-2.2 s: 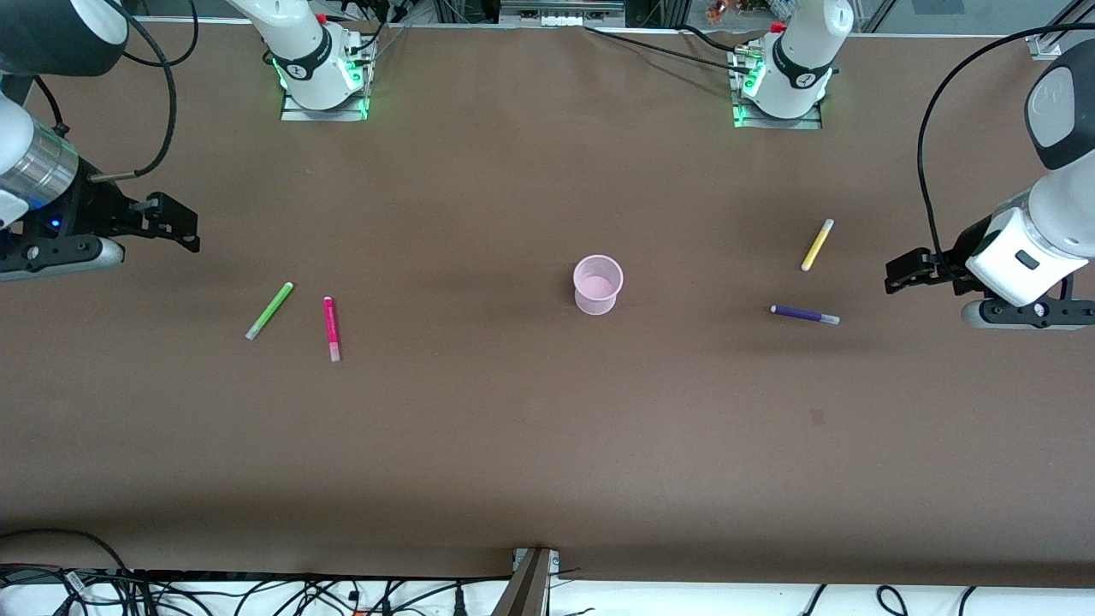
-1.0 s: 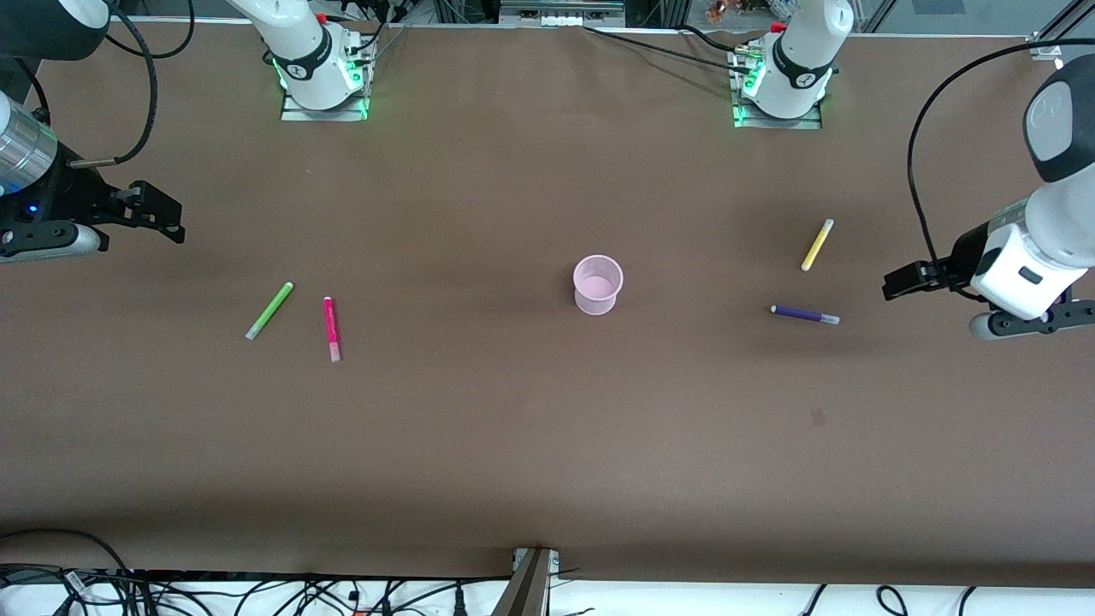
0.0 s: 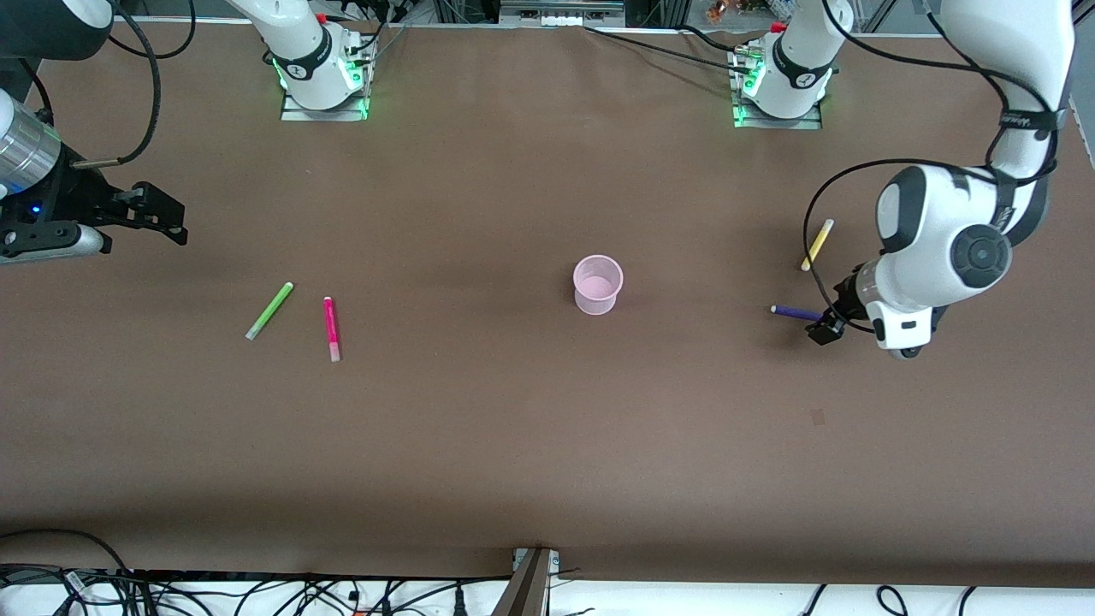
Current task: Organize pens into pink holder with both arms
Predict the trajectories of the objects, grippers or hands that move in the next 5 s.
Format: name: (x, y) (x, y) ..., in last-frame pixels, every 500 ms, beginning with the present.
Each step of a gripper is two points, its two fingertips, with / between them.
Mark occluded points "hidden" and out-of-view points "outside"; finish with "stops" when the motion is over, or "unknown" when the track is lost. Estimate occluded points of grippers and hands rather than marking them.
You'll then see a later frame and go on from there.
purple pen: (804, 315) (804, 315) (804, 315) (804, 315) (804, 315) (804, 317) (761, 315) (669, 295) (613, 263) (596, 258) (584, 256)
robot's left gripper: (807, 330)/(832, 292) (785, 336)/(803, 296) (781, 337)/(797, 297) (777, 331)/(792, 296) (779, 323)/(786, 308) (781, 322)/(784, 314) (737, 315)/(742, 307) (642, 286)/(647, 278) (592, 252)/(597, 244) (572, 244)/(578, 236) (567, 241)/(573, 234)
robot's right gripper: (113, 247)/(181, 240) (112, 248)/(181, 240) (114, 250)/(182, 242) (117, 253)/(185, 245) (118, 251)/(186, 244) (122, 247)/(189, 240) (124, 244)/(191, 237) (135, 257)/(199, 251) (140, 261)/(203, 255) (147, 266)/(209, 259) (153, 268)/(214, 262)

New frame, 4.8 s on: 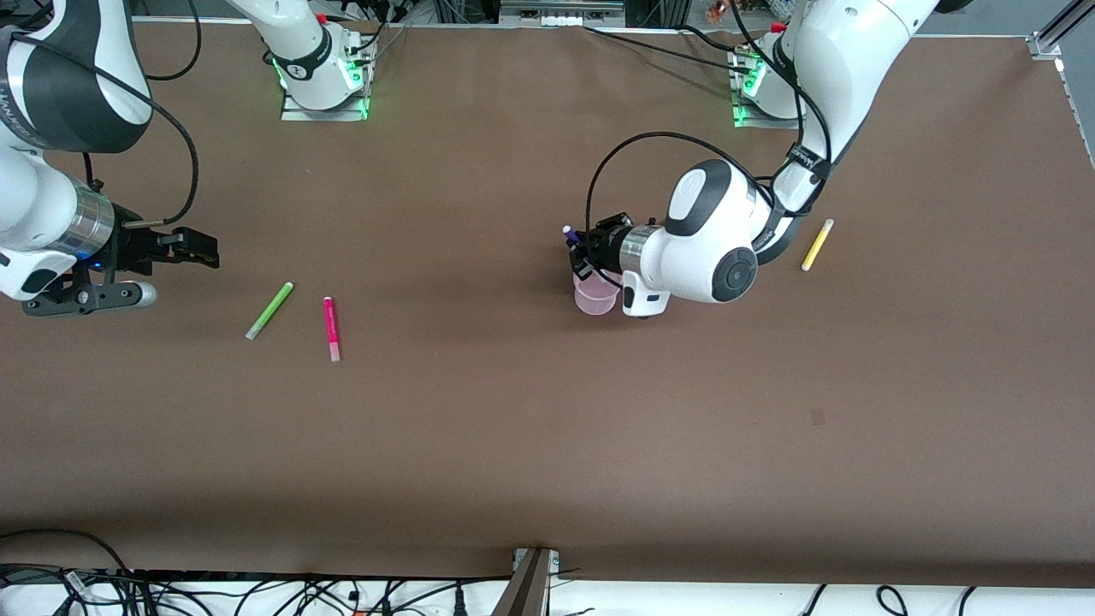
purple pen: (585, 255) (582, 258) (589, 277) stops
robot's left gripper: (569, 242)/(575, 235) (566, 243)/(572, 237) (560, 265)/(585, 238) (663, 299)/(704, 267) (796, 310)/(850, 291) (886, 311)/(948, 302) (897, 311)/(962, 306) (890, 314)/(955, 309) (902, 309)/(967, 305) (898, 276)/(964, 276) (897, 255)/(963, 258)
robot's right gripper: (153, 268)/(214, 262) (154, 269)/(215, 262) (167, 268)/(225, 257) (197, 264)/(251, 254) (263, 290)/(311, 279) (292, 311)/(334, 301) (306, 318)/(342, 309) (312, 316)/(340, 309) (321, 311)/(335, 308) stops

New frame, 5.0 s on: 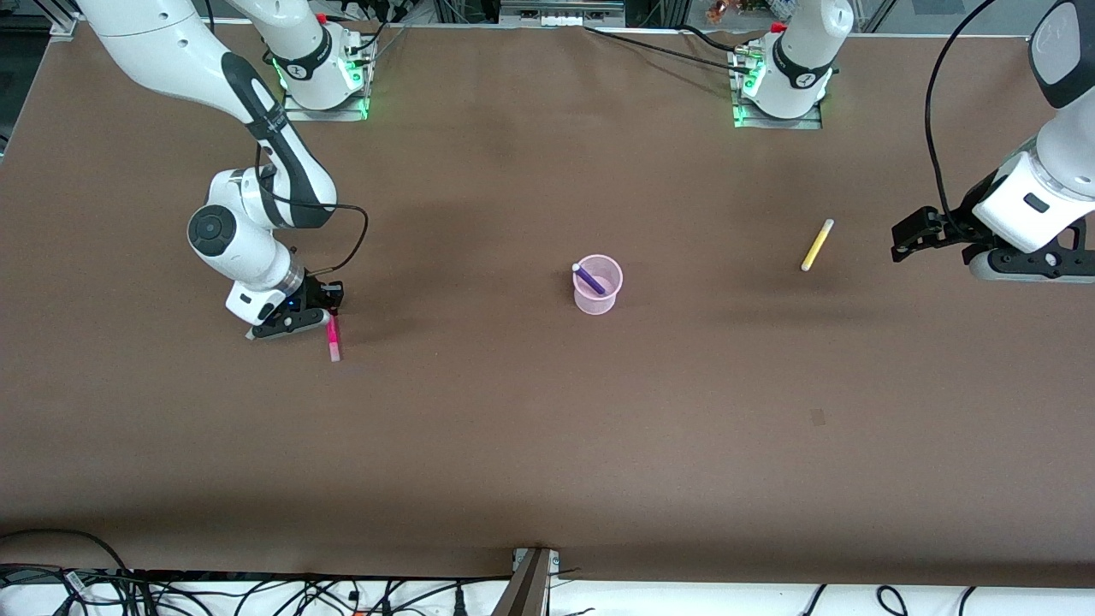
pink pen: (332, 329) (329, 318) (373, 308) (449, 290) (516, 276) (584, 277) (597, 276) (608, 269) (608, 269) (607, 270) (606, 279)
robot's right gripper: (325, 313)/(333, 311) (319, 297)/(328, 295) (369, 283)/(377, 284) (456, 269)/(463, 274) (522, 252)/(526, 260) (598, 257)/(601, 265) (611, 259)/(614, 268) (626, 251)/(628, 260) stops

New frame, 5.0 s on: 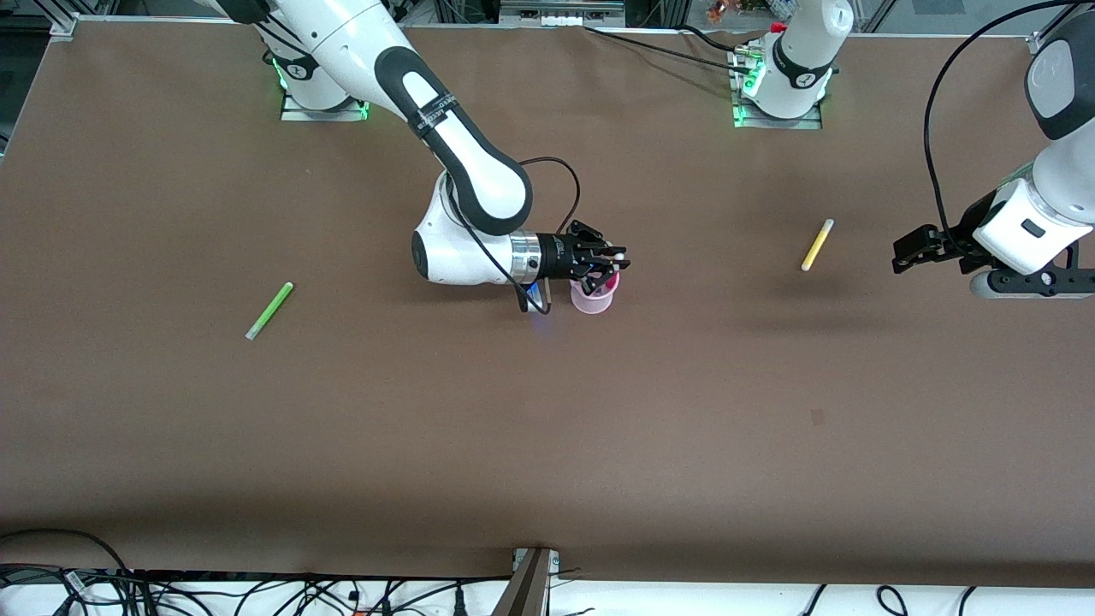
robot's right gripper: (623, 252)/(627, 264) (618, 248)/(628, 275) (564, 230)/(591, 267) (430, 250)/(470, 278) (291, 262)/(342, 275) (148, 243)/(207, 242) (140, 227)/(204, 225) (125, 228)/(192, 226) (120, 227)/(188, 225) (140, 228)/(208, 224) (141, 229)/(208, 224)

